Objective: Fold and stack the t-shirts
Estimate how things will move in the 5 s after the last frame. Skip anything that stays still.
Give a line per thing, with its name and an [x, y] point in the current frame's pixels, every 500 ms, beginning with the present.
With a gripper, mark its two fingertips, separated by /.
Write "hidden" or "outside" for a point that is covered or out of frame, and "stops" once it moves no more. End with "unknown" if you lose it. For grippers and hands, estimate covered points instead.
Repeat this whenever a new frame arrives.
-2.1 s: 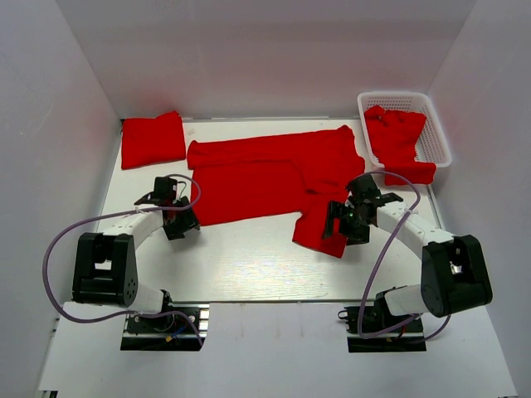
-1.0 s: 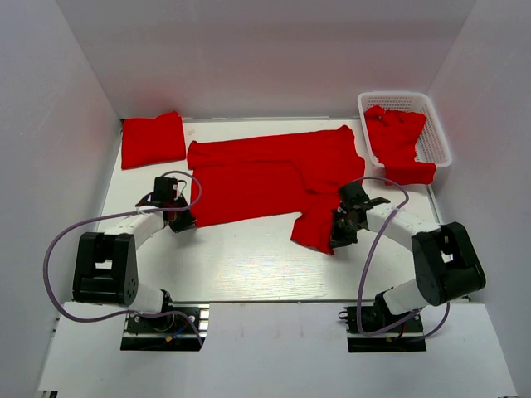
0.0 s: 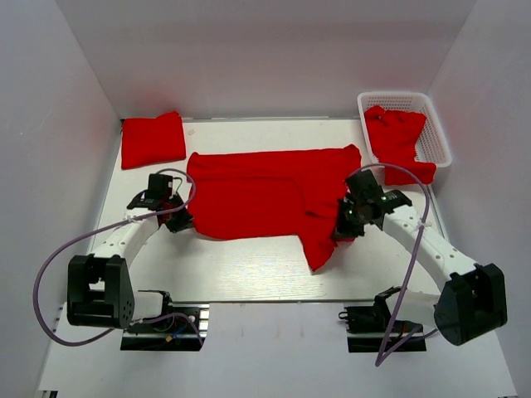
red t-shirt: [280, 197] [280, 188] [279, 183] [278, 179] [277, 179] [277, 179] [277, 179] [277, 179] [277, 179] [276, 180] [274, 187]
robot's left gripper: [193, 225]/[193, 225] [195, 192]/[195, 192] [187, 185]/[187, 185] [186, 178]/[186, 178] [181, 184]/[199, 169] [184, 171]/[204, 158] [203, 179]/[222, 168] [205, 188]/[224, 177] [204, 192]/[223, 181] [201, 195]/[221, 184] [198, 209]/[218, 198]
robot's right gripper: [332, 237]/[332, 237] [328, 189]/[328, 189] [339, 165]/[339, 165] [343, 153]/[343, 153] [331, 141]/[342, 145] [318, 166]/[336, 171] [304, 178]/[319, 184] [302, 174]/[317, 181] [293, 161]/[307, 170] [286, 128]/[301, 134] [304, 157]/[324, 161]

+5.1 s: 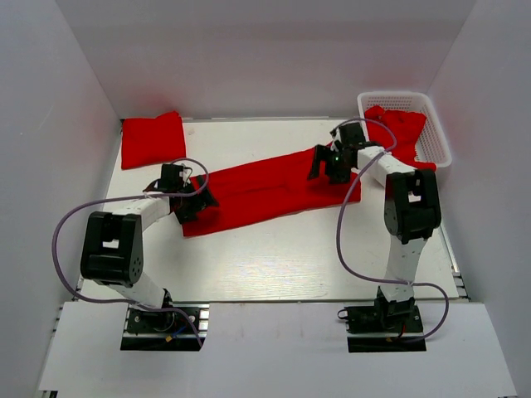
red t-shirt: [273, 188] [267, 190] [263, 200] [263, 200] [263, 200] [286, 182] stops
robot's left gripper: [198, 218]/[218, 206] [232, 245]/[251, 234] [285, 256]/[306, 259] [207, 201]/[235, 196] [181, 194]/[204, 184] [191, 185]/[214, 178] [218, 204]/[239, 202] [245, 242]/[265, 245] [251, 242]/[266, 244] [267, 249]/[267, 249] [273, 241]/[273, 241]
robot's right gripper: [308, 178]/[328, 182] [294, 153]/[311, 158] [275, 141]/[290, 143] [270, 139]/[290, 138] [277, 174]/[298, 175] [291, 146]/[311, 148] [302, 163]/[324, 163] [317, 239]/[338, 240] [314, 242]/[335, 244] [324, 247]/[324, 247] [326, 239]/[326, 239]

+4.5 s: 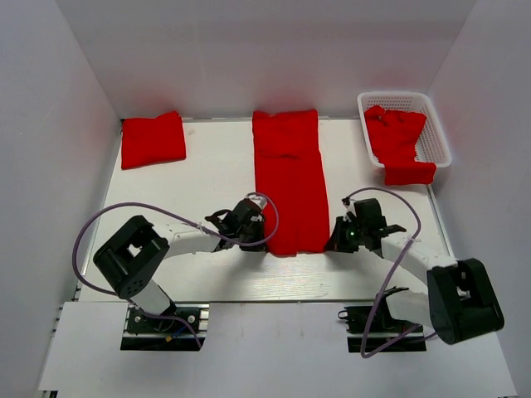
red t-shirt: [290, 183] [290, 182] [290, 167] [289, 163] [289, 160] [289, 159] [289, 159] [289, 159] [289, 159] [289, 161] [292, 181]
robot's left gripper: [267, 249]/[267, 249] [274, 237]/[274, 237] [267, 194]/[267, 194] [262, 171]/[262, 171] [263, 161]/[263, 161] [246, 148]/[266, 140] [238, 163]/[259, 157] [245, 200]/[266, 196] [251, 203]/[267, 201] [262, 204]/[262, 204] [258, 228]/[258, 228]
robot's right gripper: [325, 248]/[325, 248] [325, 235]/[325, 235] [321, 186]/[321, 186] [321, 168]/[321, 168] [319, 159]/[319, 159] [304, 132]/[320, 140] [316, 152]/[334, 157] [315, 190]/[333, 196] [318, 196]/[330, 201] [323, 200]/[323, 200] [333, 219]/[333, 219]

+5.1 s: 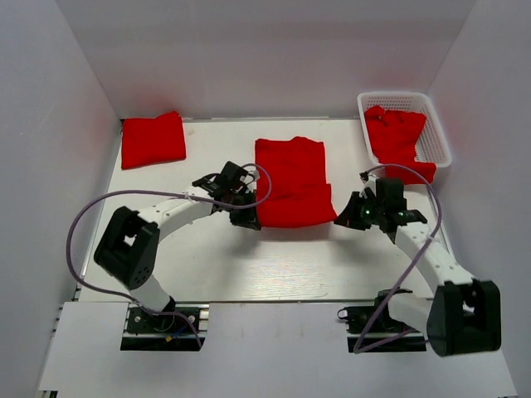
red t-shirt: [292, 184] [293, 177] [293, 169] [294, 159] [292, 154] [291, 153] [291, 155] [291, 155] [291, 155] [289, 154] [266, 143]
robot's left gripper: [260, 228]/[260, 228] [265, 177]/[265, 177] [256, 146]/[256, 146] [262, 132]/[262, 132] [264, 127]/[264, 127] [258, 123]/[274, 120] [248, 119]/[266, 119] [256, 147]/[274, 148] [261, 152]/[279, 155] [272, 157]/[272, 157] [256, 130]/[257, 131]
robot's right gripper: [335, 221]/[335, 221] [337, 187]/[337, 187] [333, 149]/[333, 149] [334, 139]/[334, 139] [330, 136]/[330, 136] [325, 130]/[335, 134] [324, 120]/[342, 123] [328, 130]/[348, 130] [331, 141]/[351, 141] [336, 145]/[358, 143] [339, 147]/[362, 145]

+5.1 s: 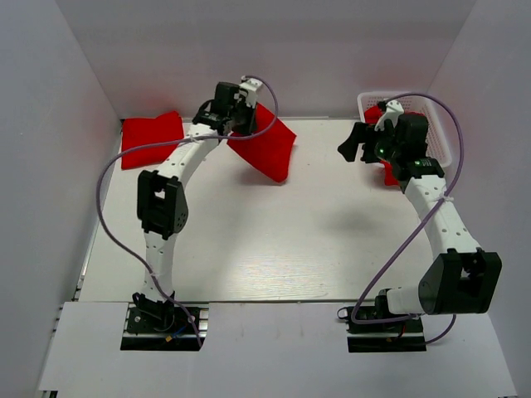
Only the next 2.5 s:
red t-shirt: [264, 142] [216, 134] [180, 125] [167, 129] [158, 135] [153, 136]
robot's left gripper: [254, 127]/[255, 128] [215, 116]/[216, 117] [180, 106]/[181, 106] [160, 108]/[161, 108] [139, 122]/[140, 122] [125, 131]/[135, 130]
robot's right gripper: [339, 147]/[362, 146] [346, 144]/[370, 143] [341, 148]/[365, 148] [336, 145]/[357, 145] [332, 139]/[353, 140] [329, 136]/[349, 138]

